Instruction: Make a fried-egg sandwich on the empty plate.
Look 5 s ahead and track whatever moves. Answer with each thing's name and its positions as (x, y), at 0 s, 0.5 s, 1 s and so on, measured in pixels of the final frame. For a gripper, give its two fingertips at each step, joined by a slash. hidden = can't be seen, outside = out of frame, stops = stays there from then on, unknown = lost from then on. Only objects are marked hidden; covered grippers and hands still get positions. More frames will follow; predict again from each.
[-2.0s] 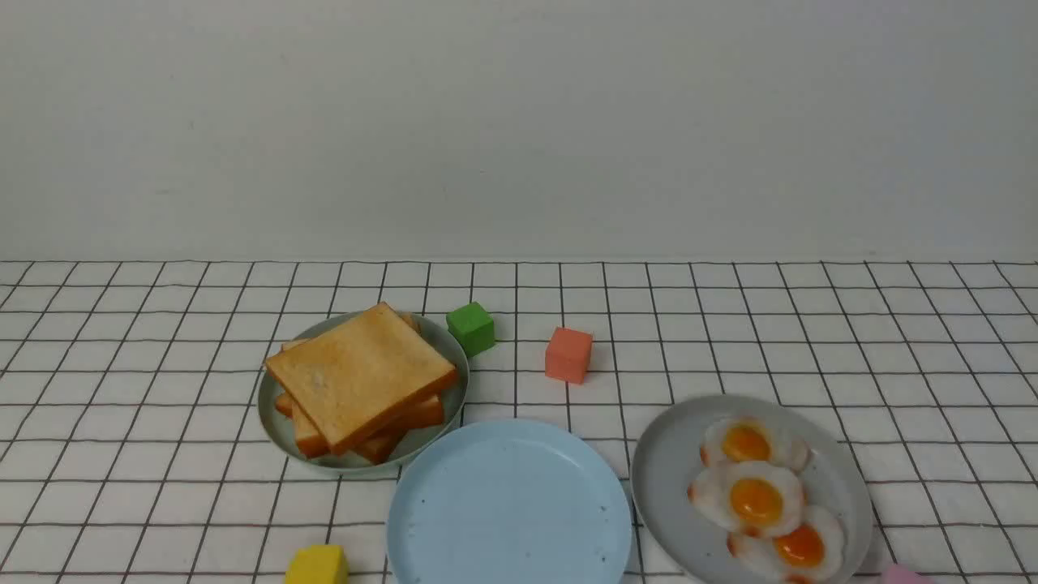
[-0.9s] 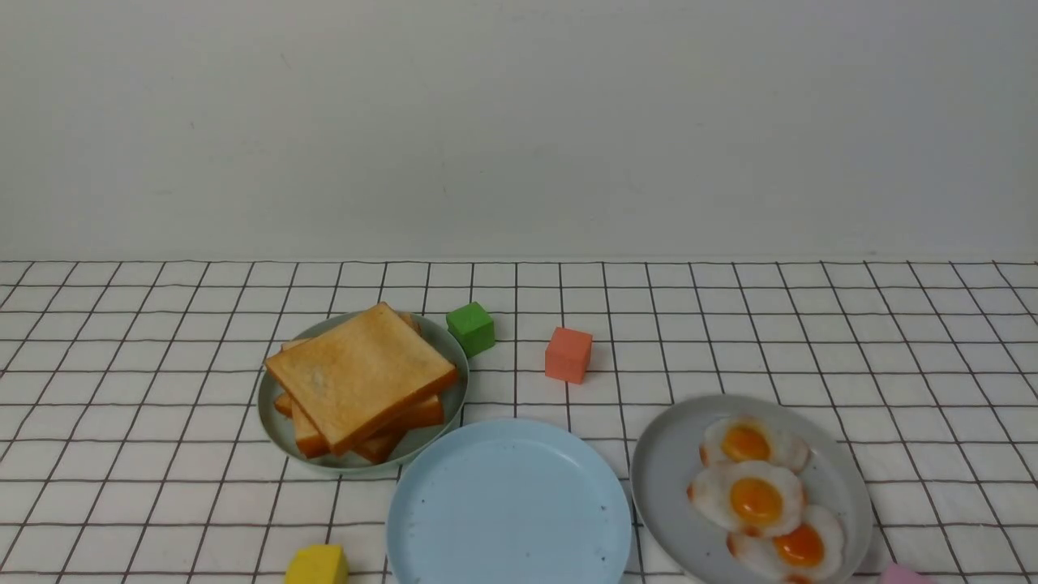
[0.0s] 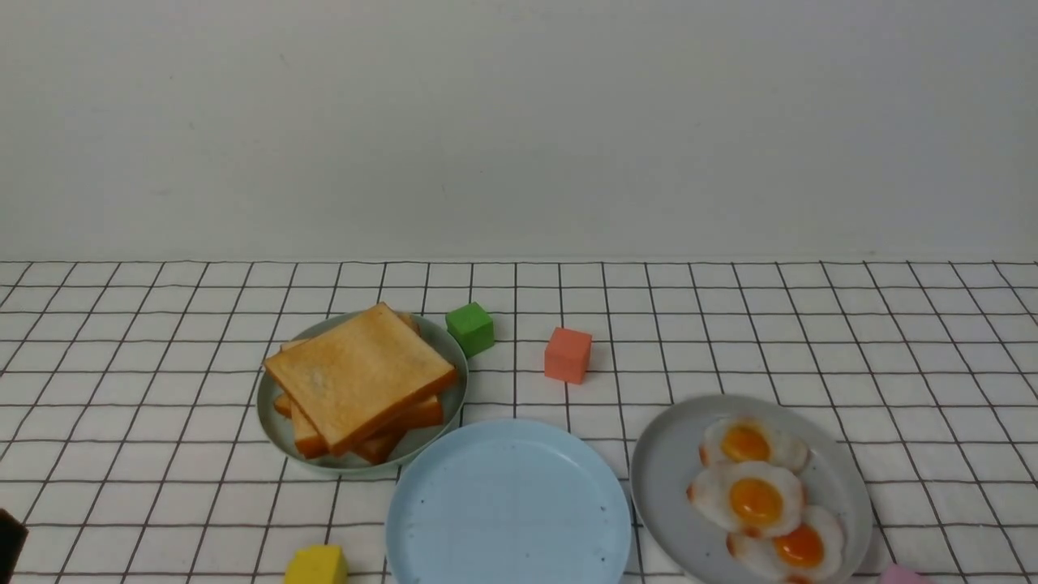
toast slice: (362, 375) (362, 375) (362, 375) (362, 375) (362, 375) (362, 375) (385, 369) (448, 392) (481, 463) (508, 519) (508, 519)
robot's left gripper: outside/(6, 533) outside outside/(36, 286) (182, 379)/(216, 360) (228, 341)/(261, 316) (272, 365)/(304, 338) (287, 352)/(288, 351) (407, 369)/(408, 368) (445, 443)/(458, 446) (365, 328)/(434, 352) (530, 462)/(531, 463)
robot's right gripper: outside outside outside (1027, 428)/outside (914, 447)/(946, 448) (908, 455)/(940, 456) (902, 457)/(933, 459) (902, 455)/(934, 457) (910, 443)/(949, 447) (829, 438)/(892, 458) (773, 447)/(829, 463)

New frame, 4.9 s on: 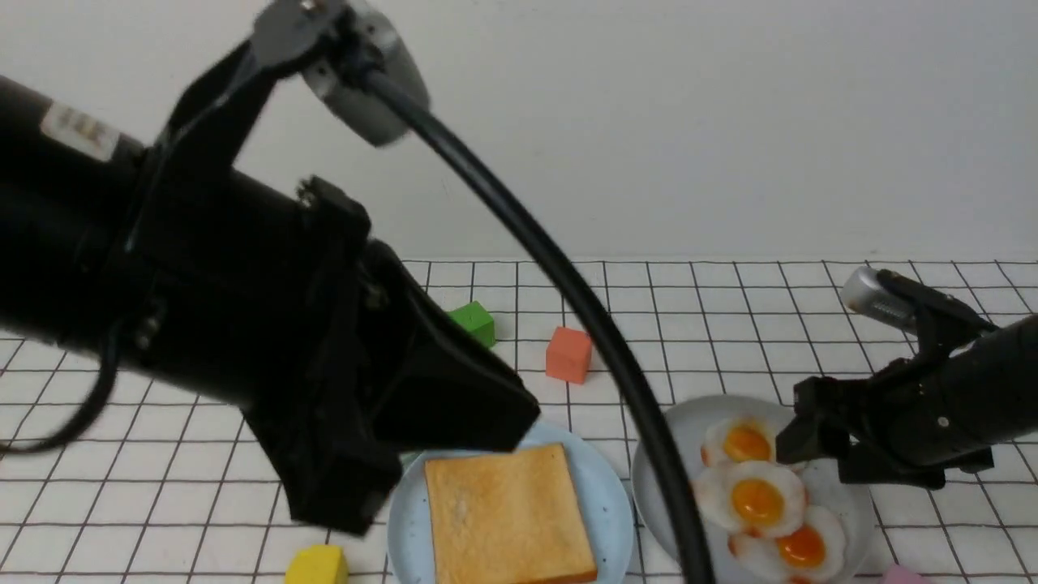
toast slice: hidden (363, 384) (363, 384) (363, 384) (363, 384) (363, 384) (363, 384) (363, 384) (363, 384) (363, 375) (432, 404)
fried egg: (748, 498) (748, 498) (727, 501) (754, 459) (664, 477) (575, 494) (521, 505) stops
robot's left gripper: (506, 392)/(520, 417) (532, 495)/(532, 495) (536, 495)/(536, 495) (432, 515)/(432, 515) (274, 563)/(274, 563) (269, 548)/(269, 549) (403, 432)/(406, 432) (265, 377)/(269, 375) (272, 395)/(312, 374) (304, 394)/(320, 385) (358, 375)/(360, 374)
robot's right gripper: (779, 453)/(835, 470) (757, 467)/(809, 477) (757, 481)/(770, 484) (781, 426)/(789, 430) (564, 402)/(570, 403) (536, 465)/(554, 465) (672, 362)/(730, 340) (789, 454)/(852, 413) (754, 459)/(814, 410) stops

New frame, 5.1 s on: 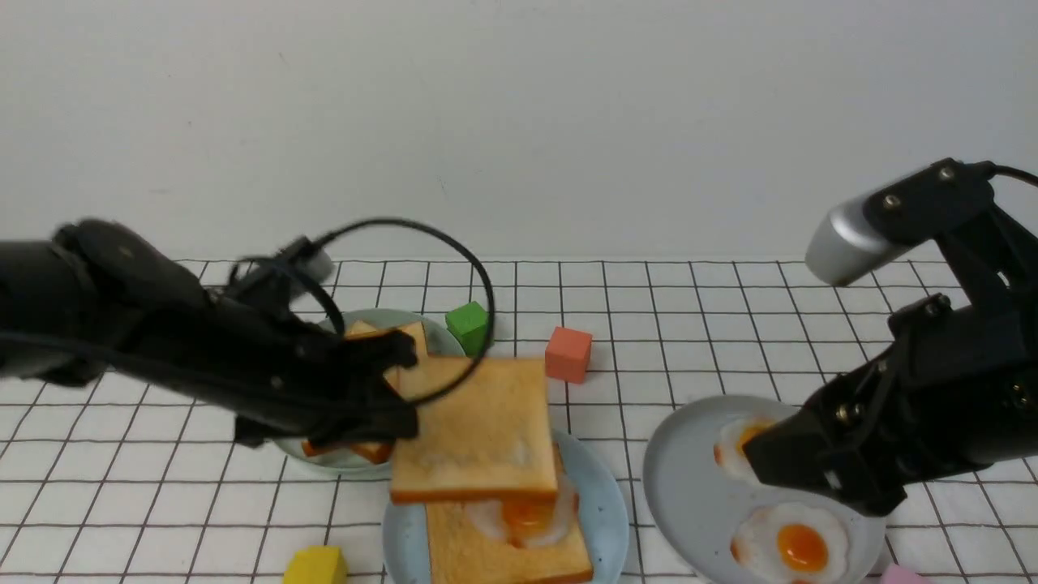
toast slice: (474, 430) (491, 454) (509, 477) (519, 492) stops
robot's left gripper: (404, 424)/(406, 423) (447, 501)/(458, 496) (429, 488)/(503, 460) (428, 501)/(439, 503) outside outside (13, 558)/(13, 558) outside outside stops
robot's right gripper: (756, 460)/(816, 411) (760, 460)/(820, 410) (849, 400)/(849, 400) (1013, 492)/(1014, 492) (989, 560)/(989, 560) outside outside outside outside outside outside

